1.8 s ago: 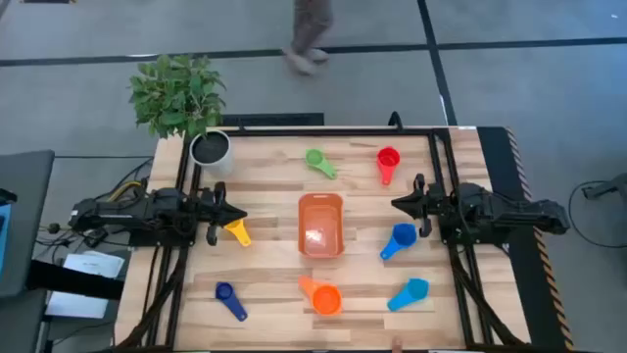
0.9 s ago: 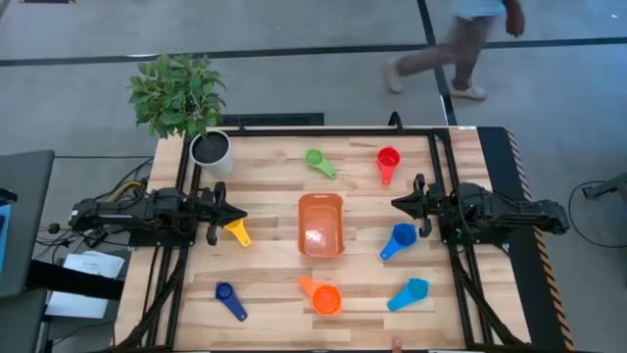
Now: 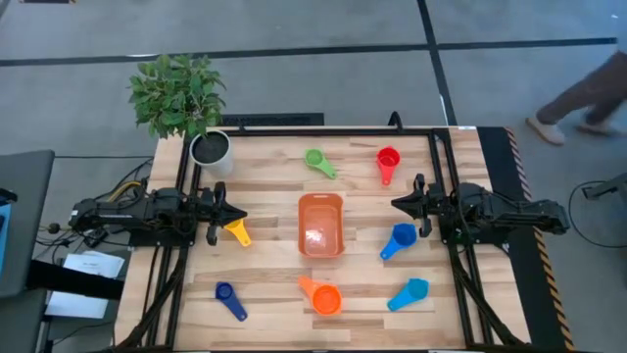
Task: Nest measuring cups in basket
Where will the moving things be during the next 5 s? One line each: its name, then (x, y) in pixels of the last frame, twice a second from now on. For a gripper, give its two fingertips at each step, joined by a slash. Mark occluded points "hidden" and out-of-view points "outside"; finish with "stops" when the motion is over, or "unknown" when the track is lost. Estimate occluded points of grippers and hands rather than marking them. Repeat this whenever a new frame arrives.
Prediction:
robot's left gripper: (247, 215)/(247, 215) (247, 202)/(247, 202) (247, 202)/(247, 202) (249, 204)/(249, 204) (250, 205)/(250, 205) (249, 198)/(249, 198) (249, 198)/(249, 198) (250, 210)/(250, 210) (259, 225)/(259, 225) (287, 244)/(287, 246) (291, 240)/(292, 248)
robot's right gripper: (391, 204)/(391, 201) (392, 207)/(392, 205) (392, 207)/(392, 205) (392, 203)/(392, 202) (395, 185)/(395, 184) (389, 172)/(390, 171) (391, 163)/(397, 161) (368, 204)/(372, 200) (368, 234)/(371, 229) (384, 192)/(389, 187) (395, 158)/(406, 153)

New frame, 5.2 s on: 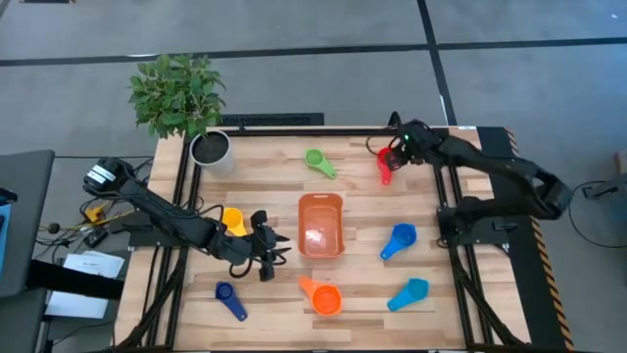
red measuring cup: (388, 163) (388, 163) (384, 159) (361, 166) (338, 173) (315, 180) (316, 184) (312, 185) (314, 198) (317, 211) (318, 207)
robot's left gripper: (290, 240)/(291, 247) (290, 234)/(291, 241) (288, 227)/(290, 234) (291, 203)/(295, 211) (302, 197)/(307, 210) (309, 194)/(314, 207) (312, 203)/(312, 204) (301, 207)/(301, 207) (302, 220)/(302, 220) (300, 232)/(300, 232) (301, 222)/(301, 222)
robot's right gripper: (396, 155)/(406, 151) (391, 154)/(398, 149) (389, 147)/(390, 147) (364, 140)/(365, 140) (338, 162)/(338, 161) (325, 167)/(325, 167) (324, 175)/(325, 173) (333, 192)/(338, 179) (326, 199)/(329, 185) (320, 199)/(321, 191) (326, 193)/(326, 193)

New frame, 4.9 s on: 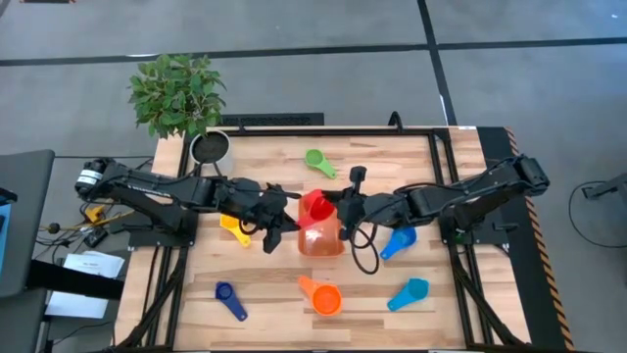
red measuring cup: (316, 208) (323, 203) (329, 214) (337, 228) (328, 265) (321, 293) (324, 297) stops
robot's left gripper: (300, 226)/(300, 226) (301, 205)/(301, 205) (312, 223)/(312, 233) (300, 205)/(301, 220) (284, 173)/(290, 187) (280, 178)/(285, 192) (273, 185)/(277, 199) (271, 185)/(275, 198) (270, 183)/(275, 196) (267, 182)/(272, 195) (265, 178)/(272, 190)
robot's right gripper: (324, 195)/(324, 194) (339, 199)/(339, 199) (343, 203)/(343, 203) (352, 216)/(353, 216) (346, 265)/(347, 264) (335, 299)/(335, 298) (346, 302)/(347, 302) (342, 300)/(342, 300) (340, 302)/(345, 301) (349, 286)/(358, 283) (355, 232)/(361, 225)

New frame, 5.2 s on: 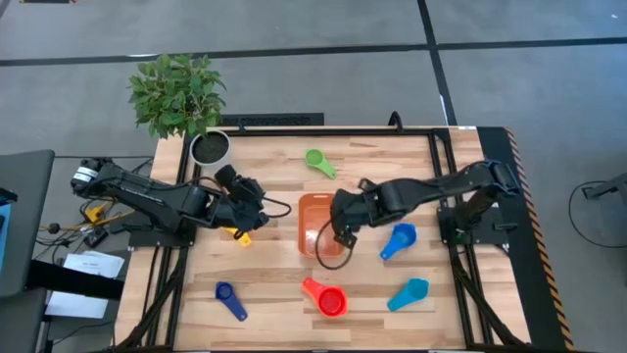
blue measuring cup: (400, 240) (400, 240) (400, 240) (398, 239) (395, 236) (392, 233) (375, 227) (356, 223) (344, 231) (345, 224) (346, 223)
robot's left gripper: (257, 180)/(265, 192) (224, 195)/(235, 202) (237, 205)/(247, 212) (254, 209)/(262, 219) (255, 209)/(263, 219) (257, 210)/(266, 219) (283, 218)/(290, 229) (312, 213)/(319, 224) (326, 228)/(330, 239) (328, 216)/(332, 226) (330, 226)/(330, 227)
robot's right gripper: (341, 218)/(344, 210) (346, 212)/(348, 206) (395, 221)/(397, 216) (401, 228)/(401, 220) (402, 230)/(400, 221) (401, 223)/(401, 223) (393, 222)/(393, 221) (361, 215)/(361, 215) (352, 219)/(352, 219) stops

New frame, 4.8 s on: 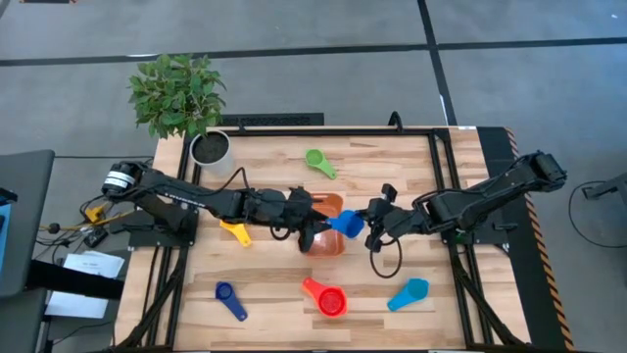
blue measuring cup: (346, 224) (345, 223) (347, 219) (349, 217) (346, 217) (345, 216) (350, 220) (348, 243) (325, 267) (323, 291) (327, 298)
robot's left gripper: (329, 218)/(331, 224) (330, 227)/(330, 227) (331, 224)/(331, 224) (334, 221)/(334, 221) (336, 222)/(336, 222) (336, 221)/(336, 221) (334, 216)/(334, 224) (317, 211)/(319, 223) (298, 216)/(300, 226) (282, 207)/(287, 216) (281, 208)/(286, 217)
robot's right gripper: (355, 215)/(355, 215) (357, 221)/(358, 216) (360, 215)/(363, 202) (355, 214)/(356, 207) (354, 211)/(354, 209) (354, 211)/(354, 210) (358, 211)/(358, 211) (356, 240)/(356, 239) (334, 260)/(334, 259) (328, 289)/(328, 289) (335, 293)/(335, 292)

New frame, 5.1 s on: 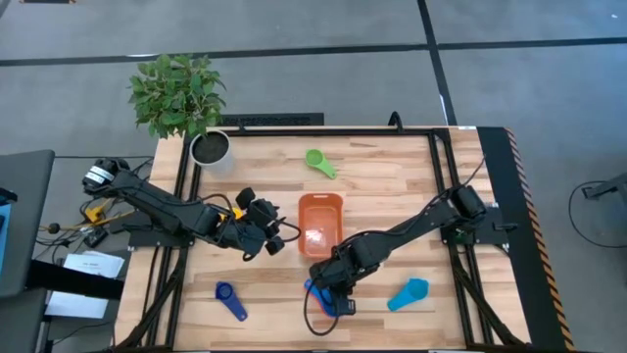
robot's left gripper: (281, 208)/(286, 217) (281, 208)/(286, 217) (280, 207)/(285, 216) (269, 210)/(274, 219) (238, 197)/(245, 203) (218, 206)/(226, 210) (221, 209)/(227, 214) (227, 211)/(227, 211) (225, 211)/(229, 215) (227, 213)/(229, 215) (238, 211)/(238, 212)
robot's right gripper: (335, 293)/(335, 291) (335, 293)/(335, 288) (335, 288)/(334, 280) (358, 237)/(360, 229) (353, 218)/(356, 212) (352, 221)/(355, 214) (352, 220)/(354, 214) (352, 220)/(354, 213) (352, 221)/(354, 214) (352, 222)/(355, 215) (352, 228)/(354, 221)

